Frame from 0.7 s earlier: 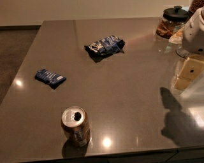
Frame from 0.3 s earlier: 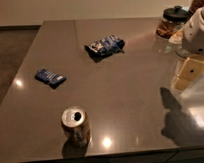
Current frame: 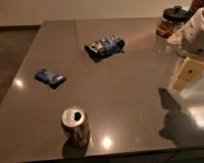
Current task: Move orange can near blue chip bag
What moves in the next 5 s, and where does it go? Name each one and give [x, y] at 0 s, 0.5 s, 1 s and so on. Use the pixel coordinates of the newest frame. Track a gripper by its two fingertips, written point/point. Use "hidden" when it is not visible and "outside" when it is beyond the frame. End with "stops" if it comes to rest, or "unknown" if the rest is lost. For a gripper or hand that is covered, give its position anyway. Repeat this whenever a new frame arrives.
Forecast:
orange soda can: [76, 127] [76, 127] [76, 127] [76, 127] [76, 127] [76, 127] [76, 127] [76, 127] [76, 126] [81, 116] [96, 89]
robot gripper with yellow fingers: [168, 40]/[172, 93] [155, 48]/[161, 103] [138, 56]/[146, 113] [121, 65]/[130, 124] [110, 74]/[119, 136] [100, 83]/[105, 147] [89, 89]/[92, 157] [76, 96]/[78, 160] [70, 103]/[69, 147] [73, 98]/[71, 126] [90, 74]/[86, 93]

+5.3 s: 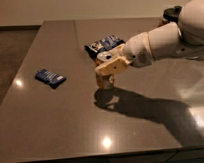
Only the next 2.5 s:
orange soda can: [106, 70] [112, 57] [115, 50] stops
robot gripper with yellow fingers: [101, 57]/[96, 70] [108, 46]/[103, 56] [112, 39]/[107, 47] [112, 40]/[107, 47] [111, 39]/[106, 49] [110, 38]/[104, 51]

